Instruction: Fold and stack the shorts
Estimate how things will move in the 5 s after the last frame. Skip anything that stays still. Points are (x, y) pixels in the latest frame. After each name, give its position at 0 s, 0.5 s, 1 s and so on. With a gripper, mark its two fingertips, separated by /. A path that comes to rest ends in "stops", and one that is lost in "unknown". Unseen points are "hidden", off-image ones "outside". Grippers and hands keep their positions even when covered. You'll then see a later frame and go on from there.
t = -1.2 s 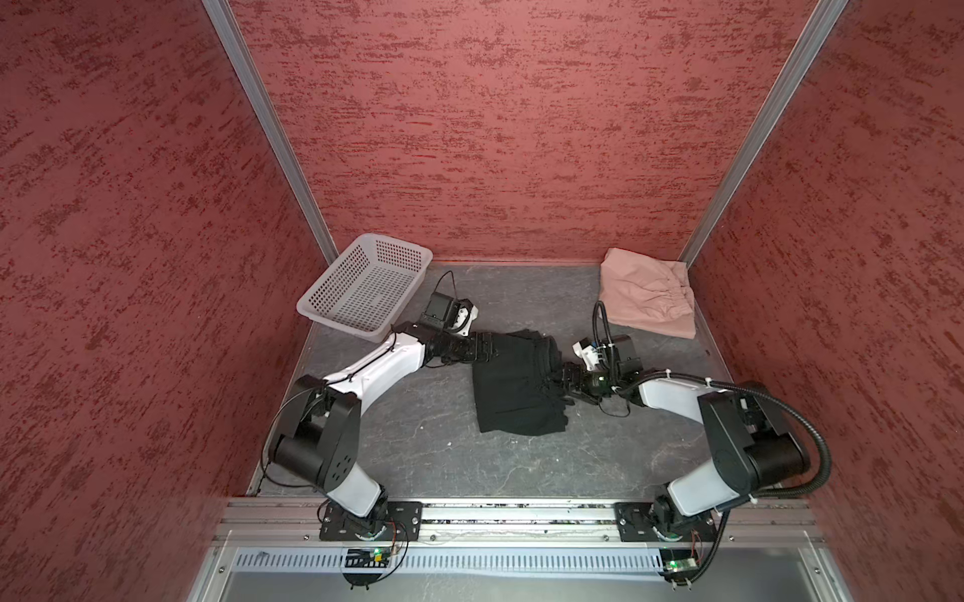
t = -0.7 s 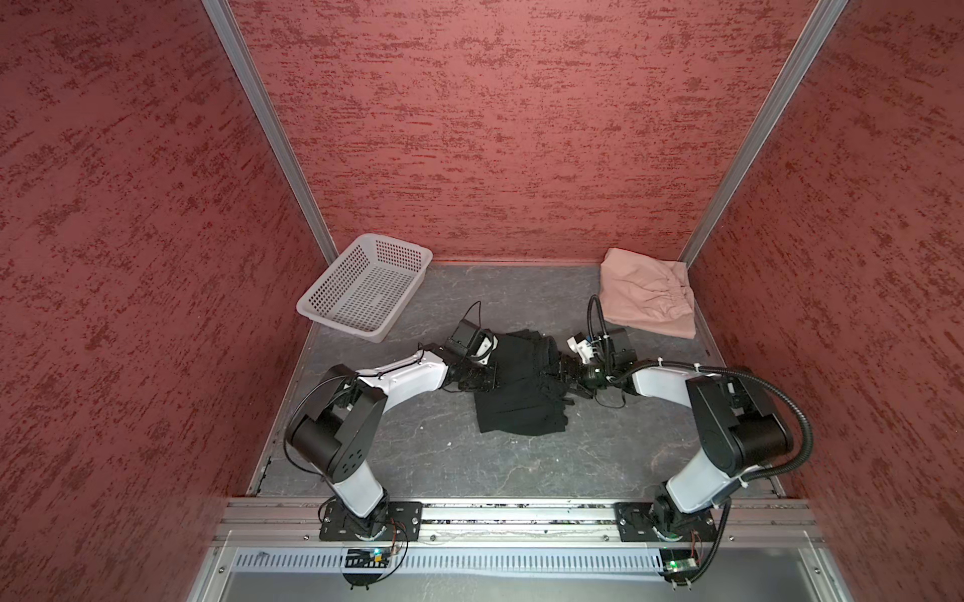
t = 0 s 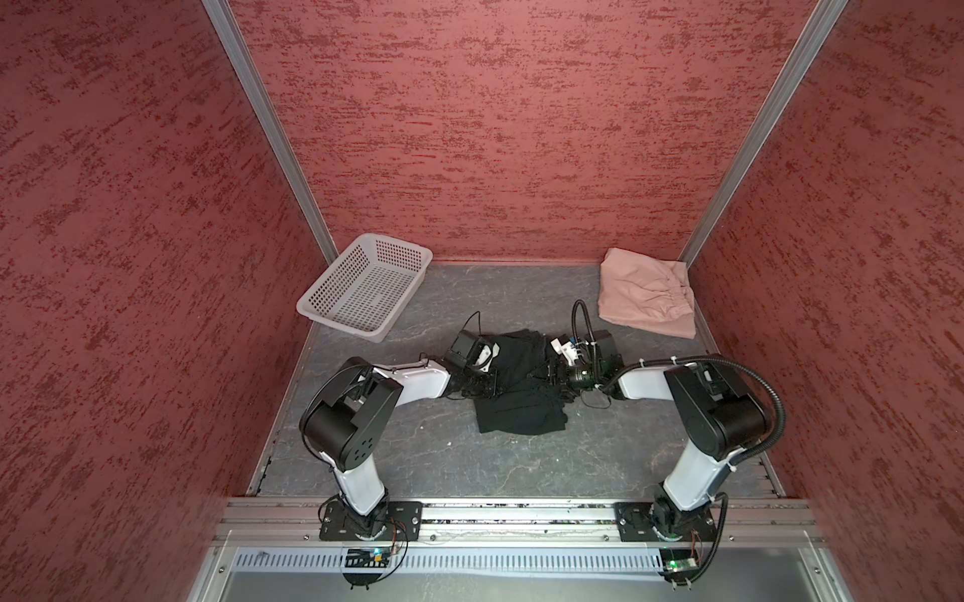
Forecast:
black shorts: (520, 382) (518, 382) (517, 364) (558, 317) (605, 276) (641, 264) (649, 281) (648, 294) (649, 298) stops
robot's left gripper: (504, 391)/(505, 391) (504, 388)/(508, 388) (451, 343)/(483, 337) (441, 363)/(474, 355) (436, 367)/(470, 360) (435, 369)/(469, 362) (433, 373)/(468, 366) (434, 378)/(468, 370) (420, 362)/(454, 354) (364, 353)/(401, 340) (345, 366)/(382, 353)
robot's right gripper: (527, 378)/(540, 388) (531, 383)/(534, 386) (531, 358)/(534, 360) (556, 307)/(559, 309) (611, 244)/(614, 246) (646, 270)/(649, 273) (664, 260)/(668, 263) (655, 296)/(661, 306) (660, 277)/(679, 302) (675, 302)/(702, 327) (657, 341)/(690, 357)

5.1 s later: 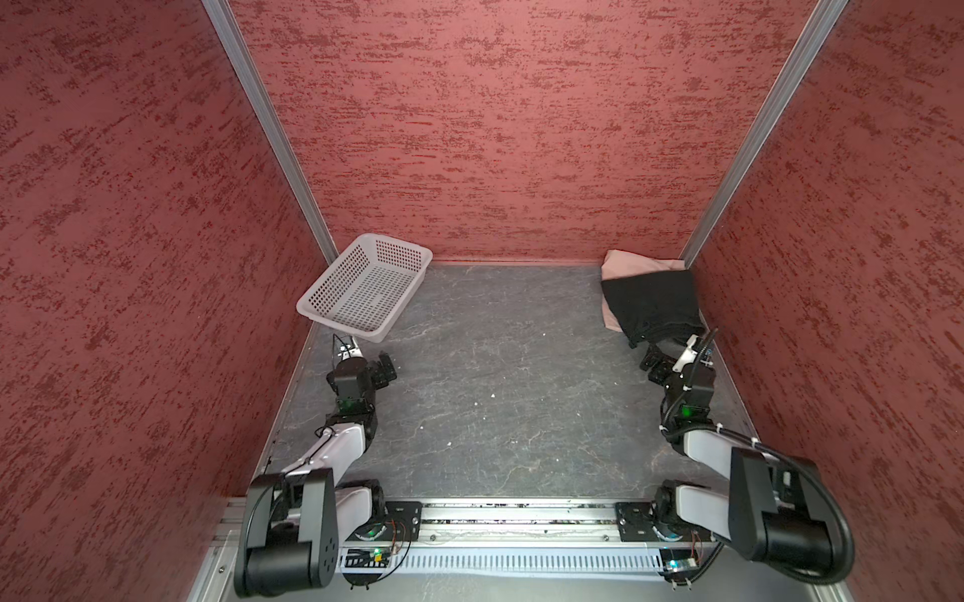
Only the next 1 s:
robot's left gripper: (346, 366)/(382, 353) (364, 334)/(400, 331) (373, 338)/(407, 336)
robot's right gripper: (653, 344)/(686, 359) (631, 334)/(665, 339) (629, 333)/(664, 337)

